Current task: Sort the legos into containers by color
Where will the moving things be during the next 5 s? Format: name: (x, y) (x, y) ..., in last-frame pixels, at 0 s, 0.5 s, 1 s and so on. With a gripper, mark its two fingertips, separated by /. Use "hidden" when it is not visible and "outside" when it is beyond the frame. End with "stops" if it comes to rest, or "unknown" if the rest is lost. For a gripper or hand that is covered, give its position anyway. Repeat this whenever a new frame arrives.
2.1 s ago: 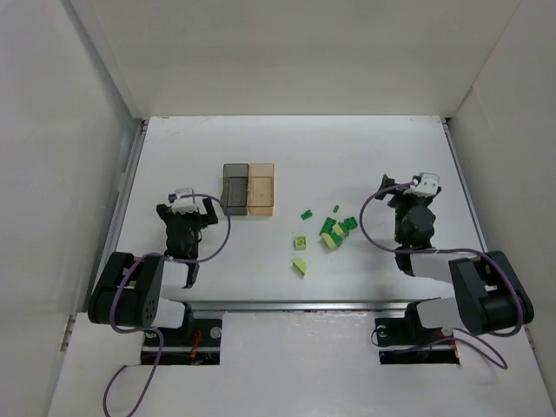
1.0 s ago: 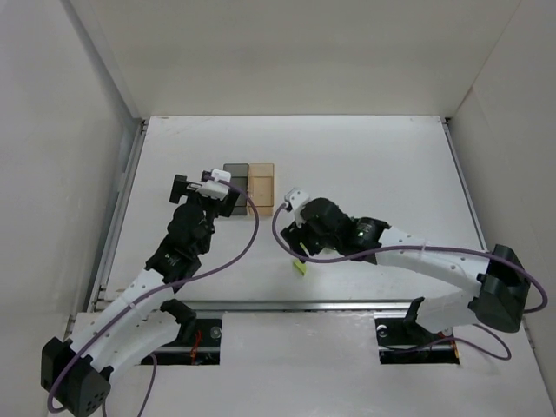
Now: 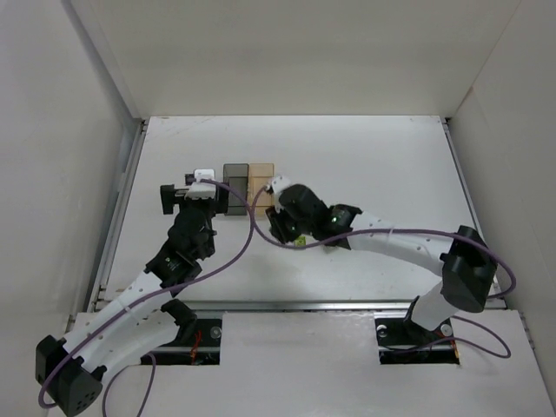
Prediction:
lime square brick: (300, 242) (300, 242) (300, 242) (300, 242) (300, 242) (301, 241) hidden hidden hidden (255, 182) (255, 182)
robot's left gripper: (175, 184)/(213, 183) (183, 179)/(220, 175) (206, 173)/(242, 181) (297, 199)/(301, 224) (303, 222)/(301, 247) (301, 233)/(302, 247) (297, 221)/(299, 228) (263, 162)/(269, 167) (251, 175)/(273, 190) (223, 148)/(255, 158) (210, 174)/(246, 179)
robot's right gripper: (273, 231)/(279, 227) (256, 188)/(268, 184) (261, 167)/(282, 164) (317, 154)/(339, 153) (330, 165)/(351, 165) (329, 167)/(350, 167) (329, 171)/(350, 171) (303, 196)/(325, 193) (297, 201)/(319, 199) (303, 193)/(322, 202) (305, 205)/(319, 218)

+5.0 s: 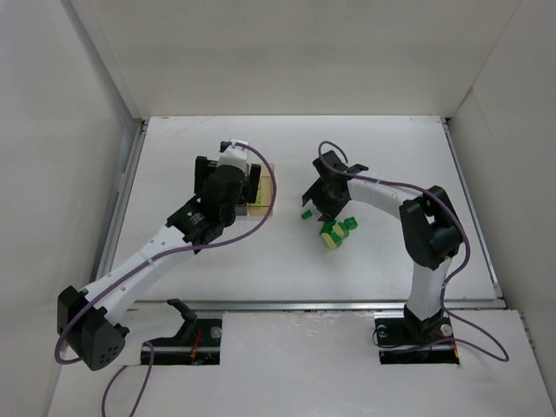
small flat green brick: (306, 215) (306, 215) (300, 208) (275, 183) hidden (237, 195) hidden hidden hidden hidden hidden
green square brick: (350, 223) (350, 223) (350, 223) (350, 223) (350, 223) (350, 223) (350, 223) (350, 223) (349, 221) (346, 218) (340, 193)
robot's left gripper: (210, 174)/(246, 179) (206, 171)/(243, 175) (206, 171)/(242, 176) (182, 161)/(220, 157) (178, 158)/(216, 151) (181, 158)/(219, 152) (204, 162)/(240, 166) (210, 164)/(246, 170) (210, 164)/(246, 171) (210, 164)/(246, 171) (185, 172)/(221, 170)
robot's right gripper: (305, 206)/(319, 218) (306, 210)/(316, 221) (307, 212)/(310, 214) (260, 170)/(263, 169) (226, 183)/(230, 182) (226, 182)/(243, 174) (344, 172)/(367, 176) (353, 217)/(367, 219) (336, 227)/(353, 227) (343, 220)/(352, 221) (278, 149)/(287, 148)

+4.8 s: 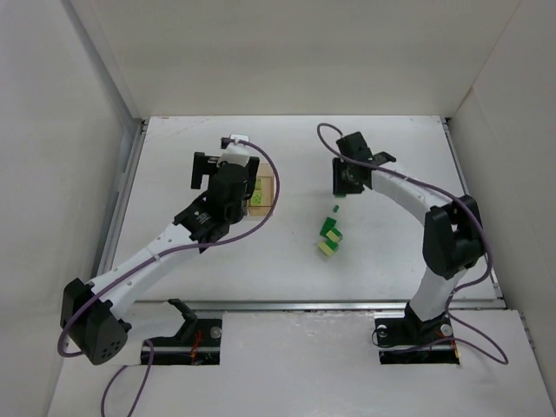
green square brick: (340, 193) hidden (235, 193) (237, 196) (238, 199) (238, 199) (238, 199) (238, 199) (238, 199) (238, 199) hidden
tiny green piece: (335, 208) (335, 208) (335, 208) (335, 208) (335, 208) (335, 208) hidden (105, 194) hidden hidden hidden
robot's left gripper: (202, 166)/(239, 169) (168, 176)/(204, 168) (166, 176)/(203, 168) (176, 174)/(212, 169) (185, 173)/(221, 172) (184, 174)/(220, 173) (185, 173)/(221, 172) (180, 167)/(216, 165) (180, 167)/(216, 165) (183, 169)/(219, 168) (195, 170)/(231, 175)
robot's right gripper: (335, 193)/(344, 193) (224, 170)/(232, 168) (222, 187)/(241, 184) (291, 150)/(313, 154) (327, 196)/(343, 203) (333, 206)/(346, 212) (337, 206)/(337, 206) (224, 171)/(224, 171) (234, 183)/(234, 183) (230, 163)/(235, 163) (272, 169)/(296, 169)

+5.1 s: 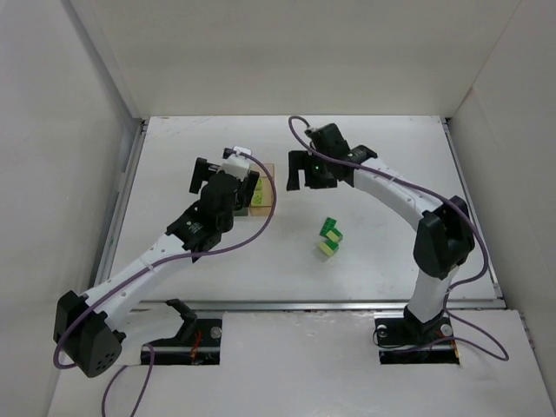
green rectangular brick: (328, 227) (328, 227) (325, 226) (306, 207) (275, 174) hidden hidden hidden hidden hidden hidden
robot's left gripper: (204, 172)/(239, 180) (209, 175)/(243, 186) (209, 176)/(243, 187) (208, 176)/(242, 186) (189, 170)/(225, 174) (188, 170)/(224, 173) (216, 172)/(248, 187) (233, 175)/(262, 194) (237, 180)/(265, 199) (234, 182)/(262, 201) (233, 182)/(261, 201)
robot's right gripper: (289, 187)/(313, 186) (319, 210)/(340, 213) (322, 226)/(334, 227) (314, 210)/(323, 211) (245, 163)/(253, 163) (227, 185)/(247, 183) (299, 168)/(324, 172) (327, 208)/(350, 225) (328, 224)/(346, 245) (326, 224)/(342, 238) (320, 228)/(334, 237)

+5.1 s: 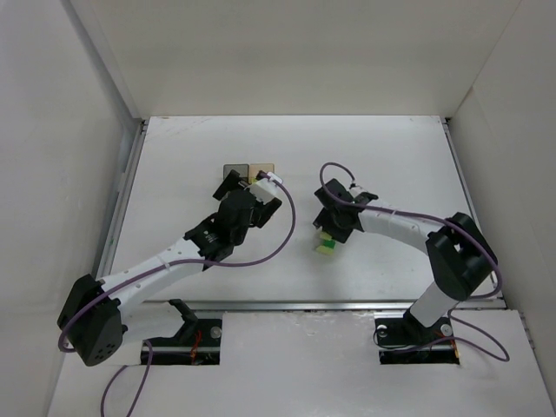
green and lime stacked brick: (327, 234) (322, 238) (321, 238) hidden hidden (334, 138) (333, 137) (330, 140) (327, 141) (332, 137) (326, 191)
green sloped brick: (328, 243) (327, 248) (328, 247) (324, 248) (330, 203) (335, 156) (334, 156) (328, 159) (324, 160) (310, 187) hidden
lime curved brick: (325, 250) (324, 255) (326, 255) (322, 257) (327, 211) (331, 163) (333, 163) (328, 166) hidden (305, 193) hidden
robot's left gripper: (233, 182)/(261, 201) (232, 183)/(260, 202) (232, 183)/(260, 202) (232, 184)/(260, 202) (226, 183)/(255, 200) (283, 145)/(309, 174) (315, 157)/(335, 184) (324, 158)/(335, 171) (323, 163)/(330, 170) (300, 187)/(307, 194) (262, 185)/(270, 192)
robot's right gripper: (319, 227)/(333, 236) (311, 233)/(328, 239) (304, 229)/(330, 231) (311, 243)/(326, 242) (319, 226)/(329, 227) (328, 138)/(337, 142) (329, 134)/(337, 137) (323, 138)/(332, 142) (322, 139)/(331, 142) (329, 133)/(338, 137) (320, 195)/(329, 196)

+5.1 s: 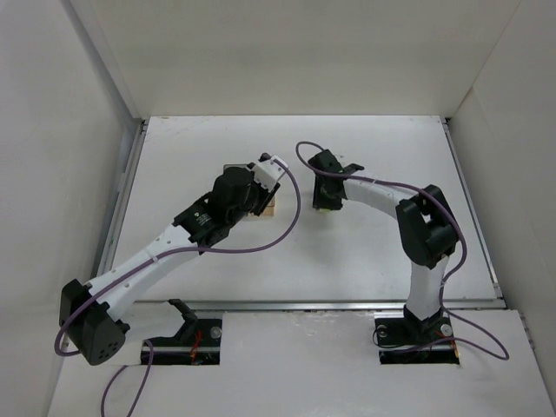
green sloped brick: hidden hidden (287, 192) (291, 195) (294, 189) (306, 172) (326, 163) (311, 167) (271, 173) (237, 187) (238, 191)
lime curved brick: hidden hidden hidden hidden hidden (281, 195) hidden (269, 199) (262, 199) stops
robot's left gripper: (261, 184)/(269, 191) (261, 183)/(268, 190) (277, 190)/(283, 198) (282, 191)/(288, 200) (282, 189)/(287, 198) (271, 194)/(277, 202) (261, 195)/(268, 201) (249, 184)/(274, 203) (185, 160)/(224, 159) (174, 170)/(213, 166) (180, 170)/(219, 169)
robot's right gripper: (319, 207)/(328, 208) (305, 204)/(331, 206) (301, 174)/(317, 169) (287, 194)/(295, 187) (287, 192)/(290, 190) (322, 167)/(328, 168) (327, 165)/(333, 167) (310, 175)/(316, 175) (252, 172)/(259, 172) (228, 184)/(247, 189) (258, 167)/(283, 171)

